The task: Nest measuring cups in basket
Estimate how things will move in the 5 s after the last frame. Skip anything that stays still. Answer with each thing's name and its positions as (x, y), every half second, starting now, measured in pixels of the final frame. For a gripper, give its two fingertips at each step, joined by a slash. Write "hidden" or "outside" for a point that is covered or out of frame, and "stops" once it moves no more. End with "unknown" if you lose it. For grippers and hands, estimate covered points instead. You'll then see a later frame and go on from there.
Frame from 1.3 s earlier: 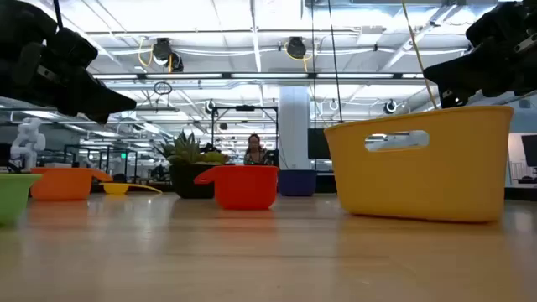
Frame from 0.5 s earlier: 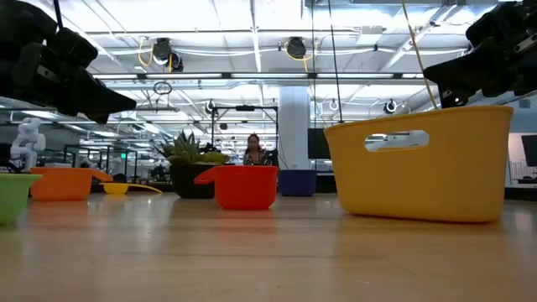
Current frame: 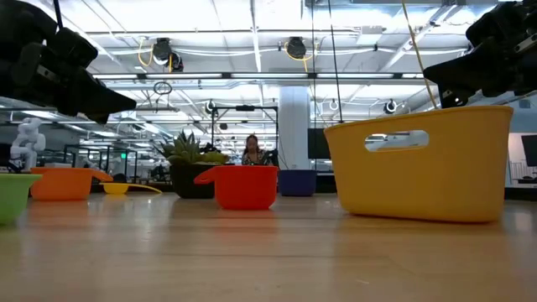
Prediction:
robot's left gripper: (135, 106)/(135, 106) (135, 106)/(135, 106) (135, 106)/(135, 106) (135, 106)/(135, 106) (138, 95)/(137, 94) (140, 79)/(139, 79) (140, 78)/(140, 77) (147, 35)/(147, 34) (157, 17)/(157, 17) (164, 41)/(163, 41) (173, 64)/(173, 63)
robot's right gripper: (428, 90)/(428, 90) (429, 90)/(429, 90) (429, 90)/(429, 90) (428, 90)/(428, 90) (433, 10)/(433, 10) outside (421, 21)/(421, 21) outside outside (343, 73)/(343, 75) (399, 134)/(399, 133)

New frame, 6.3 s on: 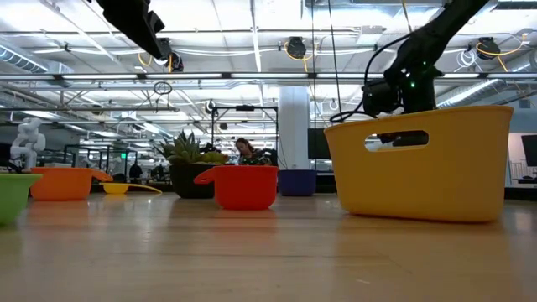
blue measuring cup: hidden hidden hidden hidden hidden hidden (294, 43) (261, 17) (251, 9) (248, 12) (250, 15)
robot's left gripper: (161, 58)/(160, 58) (162, 58)/(161, 57) (161, 58)/(160, 58) (160, 59)/(160, 58) (160, 59)/(160, 58) (161, 60)/(160, 59) (172, 44)/(171, 43) outside (218, 26)/(201, 9) (227, 26)/(222, 21) (220, 25)/(220, 24)
robot's right gripper: (423, 184)/(430, 179) (421, 190)/(428, 184) (420, 190)/(428, 184) (420, 190)/(428, 184) (427, 195)/(430, 192) (382, 151)/(382, 151) (297, 7)/(297, 9) outside outside outside outside/(255, 8)

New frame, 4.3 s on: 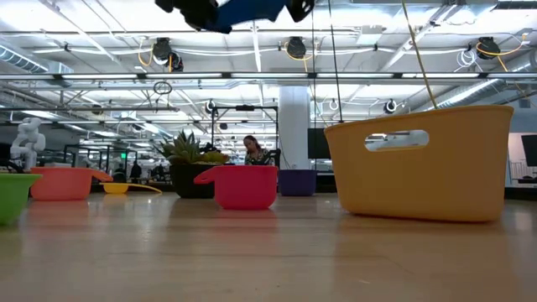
blue measuring cup: (247, 11) (249, 14) (243, 20) (201, 36) (112, 30) (77, 80) (33, 122) (12, 142) (8, 146) hidden hidden
robot's left gripper: (231, 31)/(218, 18) (221, 21)/(221, 21) (214, 30)/(214, 30) (167, 40)/(167, 40) (78, 33)/(77, 33) (35, 63)/(35, 63) outside outside outside outside outside
robot's right gripper: outside outside (260, 2)/(255, 24) (284, 27)/(277, 46) (295, 49)/(293, 65) (294, 44)/(296, 65) (292, 42)/(297, 67) (291, 41)/(298, 67) (293, 43)/(300, 69) (297, 50)/(304, 73) (296, 49)/(303, 72)

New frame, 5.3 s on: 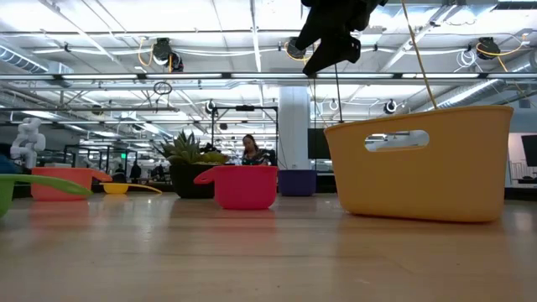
blue measuring cup: (2, 164) (3, 169) (3, 169) (3, 169) (3, 169) (7, 171) (13, 174) (14, 175) (18, 176) (22, 176) (23, 177)
robot's left gripper: outside outside outside outside outside outside outside (43, 197)/(36, 198) (54, 197)/(48, 198) (61, 194)/(55, 195) (67, 195)/(62, 195)
robot's right gripper: (295, 49)/(303, 72) (278, 25)/(284, 53) (217, 21)/(212, 55) (172, 48)/(163, 56) (188, 72)/(176, 75) (215, 95)/(200, 98) (234, 103)/(218, 109) (133, 98)/(128, 105) (43, 159)/(43, 159) (45, 167)/(45, 167) outside

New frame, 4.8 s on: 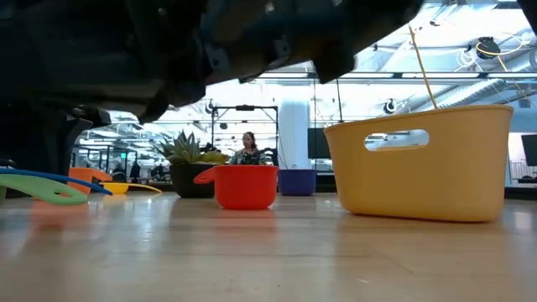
blue measuring cup: (23, 177) hidden (2, 164) (4, 173) (4, 170) (10, 174) stops
green measuring cup: (13, 190) hidden hidden (3, 183) (5, 193) (10, 190) stops
robot's left gripper: (58, 196)/(52, 197) (66, 195)/(61, 196) (52, 194)/(45, 193) (36, 196)/(29, 196) (6, 201)/outside (35, 119)/(30, 117) (51, 93)/(45, 89) (55, 114)/outside (83, 143)/(22, 132) (61, 153)/outside (67, 160)/(17, 149)
robot's right gripper: outside outside outside (31, 223)/(31, 223) (60, 225)/(60, 225) (122, 155)/(125, 154) (162, 52)/(173, 66) (187, 83)/(195, 95) (320, 95)/(316, 102) (409, 69)/(407, 78) (490, 109)/(489, 116)

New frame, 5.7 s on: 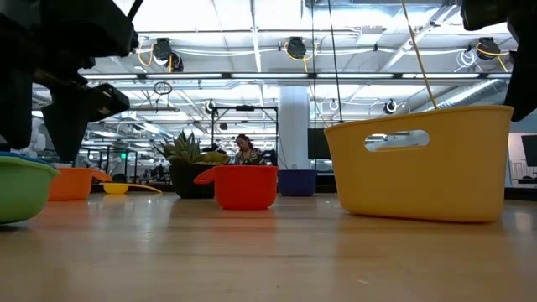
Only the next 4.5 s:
blue measuring cup: (12, 173) (15, 172) (18, 172) (95, 136) (204, 48) hidden hidden (308, 5) (305, 2) hidden
green measuring cup: (13, 190) (16, 189) (19, 189) (97, 153) (203, 55) hidden hidden (307, 3) (304, 1) hidden
robot's left gripper: (68, 163)/(18, 151) (66, 183)/(10, 172) (53, 219)/outside (102, 193)/(98, 193) (258, 15)/(259, 15) outside outside outside outside outside
robot's right gripper: (512, 110)/(513, 119) outside outside outside (420, 45)/(428, 61) outside outside outside outside outside

